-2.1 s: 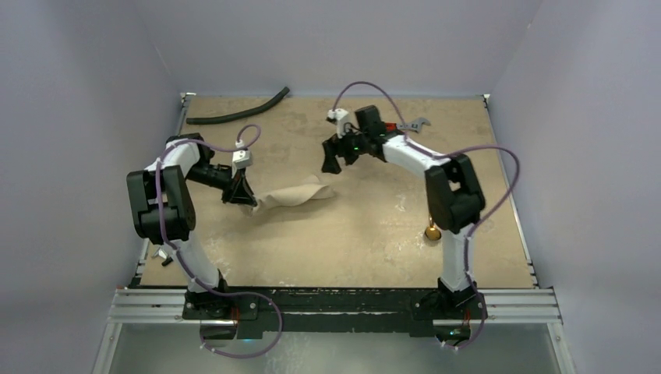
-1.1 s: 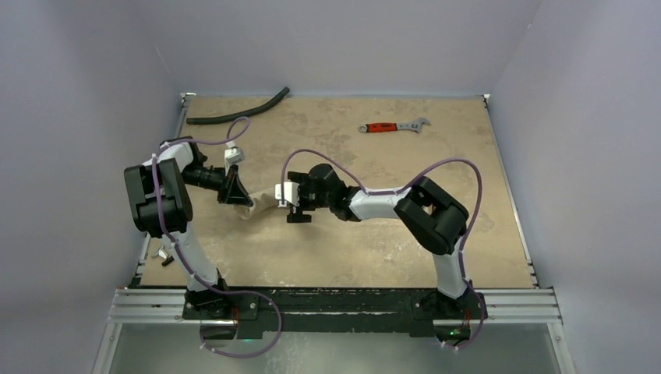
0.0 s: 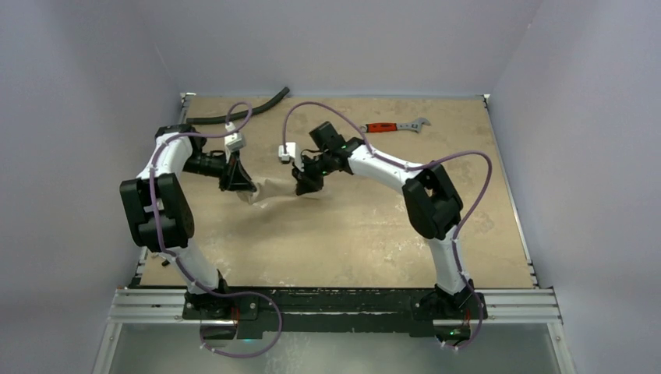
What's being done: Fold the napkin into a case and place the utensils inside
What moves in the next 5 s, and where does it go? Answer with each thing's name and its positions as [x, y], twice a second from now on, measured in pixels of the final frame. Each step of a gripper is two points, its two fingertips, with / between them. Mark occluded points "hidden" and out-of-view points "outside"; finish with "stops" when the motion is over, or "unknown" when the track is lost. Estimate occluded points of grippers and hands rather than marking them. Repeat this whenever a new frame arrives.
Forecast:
beige cloth napkin: [281, 190] [308, 217] [305, 231] [300, 228] [299, 228] [299, 228] [299, 228] [299, 227] [299, 225] [298, 220] [297, 215]
left gripper: [254, 192]/[257, 189] [268, 213]/[271, 210] [270, 221]/[273, 218] [258, 209]/[265, 208] [246, 188]/[254, 188] [256, 198]/[264, 198] [262, 218]/[267, 217] [265, 228]/[269, 226] [257, 219]/[263, 218] [246, 200]/[256, 198] [237, 183]/[250, 180]
right gripper: [296, 194]/[301, 194] [315, 216]/[318, 217] [315, 229]/[318, 230] [314, 225]/[319, 225] [325, 203]/[333, 200] [308, 203]/[314, 204] [290, 223]/[293, 225] [289, 223]/[292, 225] [304, 216]/[309, 219] [351, 196]/[362, 201] [390, 179]/[406, 186]

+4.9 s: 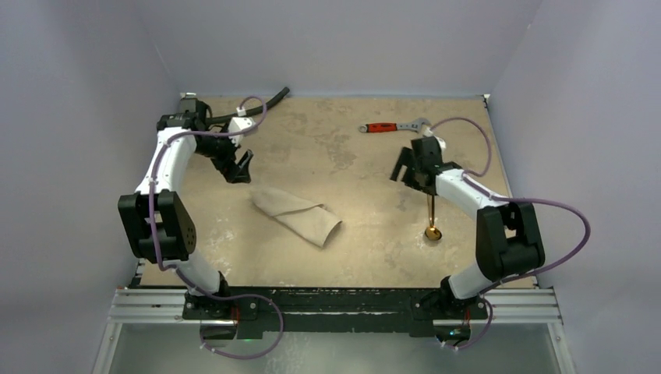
gold spoon: [432, 216] [416, 210] [400, 204] [384, 198] [368, 192] [354, 187] [354, 187] [354, 187] [348, 179] [332, 169] [293, 190]
left gripper: [237, 183]/[250, 181] [237, 181]/[250, 178] [237, 178]/[250, 176] [237, 176]/[251, 174] [237, 173]/[251, 171] [237, 172]/[251, 170] [237, 174]/[250, 171] [236, 174]/[249, 172] [234, 172]/[251, 168] [235, 170]/[255, 161] [261, 169]/[270, 150]
right gripper: [391, 179]/[407, 186] [381, 181]/[396, 187] [370, 184]/[386, 189] [359, 186]/[375, 190] [349, 189]/[364, 191] [340, 190]/[356, 191] [342, 183]/[359, 184] [349, 184]/[359, 185] [345, 176]/[351, 178] [328, 165]/[333, 168] [283, 185]/[288, 187]

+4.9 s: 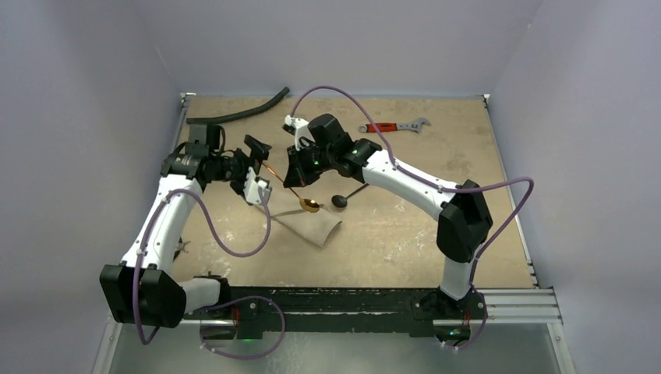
gold spoon: [293, 190] [288, 192] [283, 175] [280, 168] [282, 172] [296, 189] [319, 222] [325, 228] [321, 227] [313, 223] [306, 220]
left gripper: [260, 168]/[271, 148] [263, 175]/[266, 162] [263, 161]/[267, 148] [261, 152]/[264, 138] [261, 155]/[264, 142] [265, 167]/[268, 158] [258, 193]/[268, 189] [259, 197]/[268, 195] [261, 198]/[269, 197] stops
right gripper: [284, 185]/[289, 187] [276, 186]/[283, 188] [298, 189]/[302, 193] [303, 188]/[306, 192] [305, 188]/[308, 191] [318, 202]/[321, 206] [344, 233]/[348, 236] [349, 238]/[352, 241] [343, 235]/[347, 238] [334, 231]/[338, 233] [328, 228]/[332, 231]

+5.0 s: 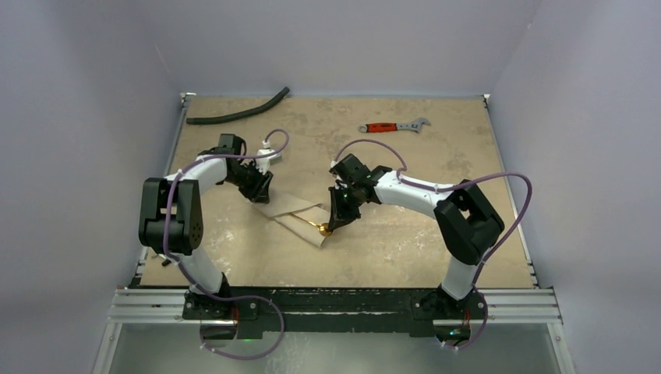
black spoon: hidden hidden hidden hidden hidden hidden hidden [355, 191] [357, 182] [359, 174] [359, 174]
left gripper: [261, 202]/[270, 201] [261, 201]/[270, 200] [256, 184]/[266, 183] [259, 189]/[266, 189] [260, 193]/[266, 193] [261, 195]/[266, 195] [260, 193]/[267, 193] [257, 183]/[267, 183] [252, 171]/[262, 171] [246, 159]/[257, 159] [249, 159]/[265, 152]
right gripper: [327, 228]/[332, 230] [325, 228]/[329, 230] [325, 230]/[329, 232] [324, 228]/[328, 231] [321, 225]/[329, 226] [316, 218]/[334, 218] [320, 209]/[343, 210] [332, 199]/[353, 205] [344, 190]/[358, 193] [356, 182]/[362, 182] [355, 184]/[362, 183]

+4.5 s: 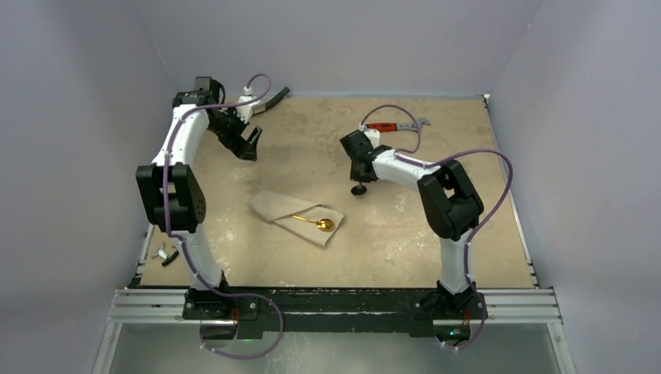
black spoon: [359, 174] [359, 174] [358, 174] [351, 167] [340, 159] [314, 169] [285, 182] [284, 182] [296, 224] [304, 248] [304, 248]
left gripper: [246, 159]/[257, 159] [249, 159]/[265, 152] [252, 158]/[273, 145] [252, 165]/[272, 153] [253, 177]/[270, 170] [258, 181]/[270, 168] [264, 178]/[269, 166] [265, 172]/[269, 165] [263, 168]/[267, 158] [258, 164]/[258, 152] [256, 168]/[256, 157]
right gripper: [356, 182]/[362, 182] [355, 184]/[362, 183] [354, 186]/[362, 185] [349, 179]/[356, 179] [341, 169]/[347, 171] [316, 177]/[321, 178] [288, 189]/[293, 191] [283, 192]/[297, 190] [293, 190]/[312, 191] [303, 224]/[324, 221] [319, 272]/[338, 267]

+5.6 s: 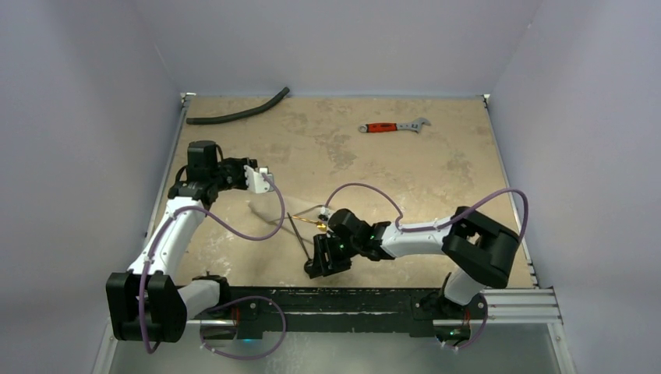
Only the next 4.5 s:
black spoon: [304, 248] [300, 246] [299, 246] [299, 246] [305, 244] [316, 242] [323, 242] [319, 236] [312, 228] [308, 218]
left gripper: [256, 170]/[256, 160] [256, 173]/[256, 163] [256, 174]/[256, 164] [256, 175]/[256, 165] [256, 180]/[259, 172] [255, 188]/[263, 183] [255, 193]/[265, 189] stops
right gripper: [309, 276]/[324, 275] [303, 276]/[316, 275] [303, 270]/[314, 270] [310, 262]/[317, 262] [320, 255]/[326, 256] [333, 250]/[338, 251] [341, 249]/[346, 249] [336, 243]/[341, 243] [329, 234]/[334, 234] [323, 222]/[328, 222]

